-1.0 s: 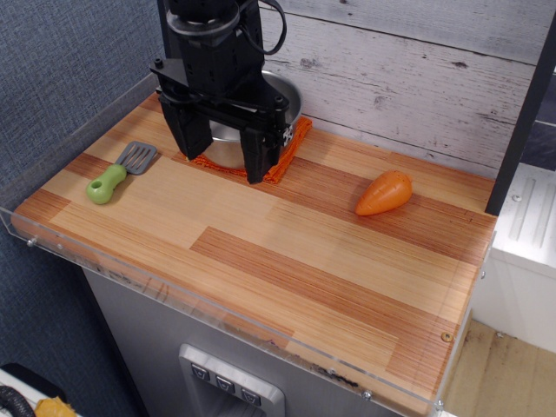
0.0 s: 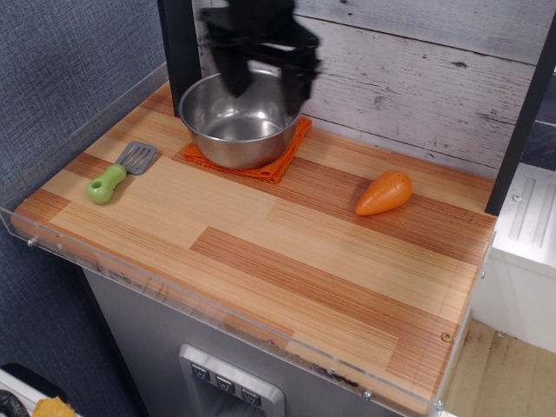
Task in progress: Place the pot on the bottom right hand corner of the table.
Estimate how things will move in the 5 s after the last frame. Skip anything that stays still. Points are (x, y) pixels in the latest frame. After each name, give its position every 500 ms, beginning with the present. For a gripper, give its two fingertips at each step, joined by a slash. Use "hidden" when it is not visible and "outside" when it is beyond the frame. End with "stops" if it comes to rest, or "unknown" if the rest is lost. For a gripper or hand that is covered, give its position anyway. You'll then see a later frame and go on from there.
silver metal pot: (241, 119) (241, 119) (241, 119) (221, 113) (189, 101) (193, 86) (268, 151) (285, 232) (316, 253) (337, 274) (338, 275)
black robot gripper: (236, 94)/(293, 114) (267, 122)/(316, 144) (263, 139)/(297, 156) (260, 130)/(273, 135) (231, 110)/(240, 114) (248, 94)/(257, 99) (325, 176)/(337, 181) (337, 265)/(350, 271) (365, 304)/(378, 311) (354, 277)/(397, 301) (281, 121)/(364, 146)

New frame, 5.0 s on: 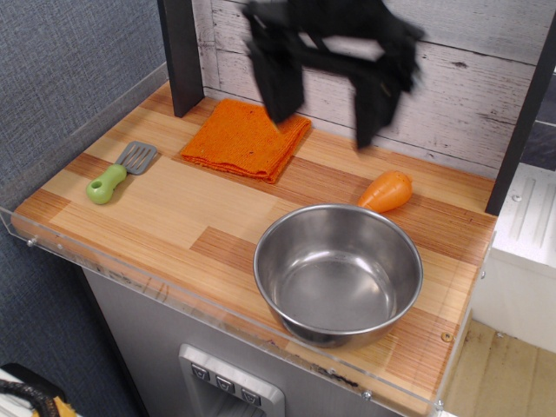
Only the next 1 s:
black robot gripper: (281, 121)/(364, 146) (220, 77)/(296, 103) (201, 83)/(272, 101)

